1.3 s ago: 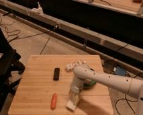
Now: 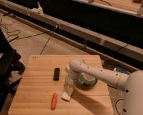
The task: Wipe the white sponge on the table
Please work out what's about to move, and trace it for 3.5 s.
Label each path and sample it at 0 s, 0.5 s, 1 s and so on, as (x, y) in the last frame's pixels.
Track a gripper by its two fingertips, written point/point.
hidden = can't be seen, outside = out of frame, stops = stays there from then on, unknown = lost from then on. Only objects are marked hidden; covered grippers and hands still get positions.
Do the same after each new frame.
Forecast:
white sponge: (67, 95) (65, 101) (71, 104) (72, 99) (71, 96) (67, 99) (68, 102) (74, 102)
robot's right gripper: (67, 92)/(66, 91) (65, 97)/(65, 97) (72, 100)/(71, 99) (76, 95)/(75, 94) (71, 92)/(70, 92) (67, 96)/(66, 95) (69, 101)/(68, 101) (77, 100)/(76, 99)

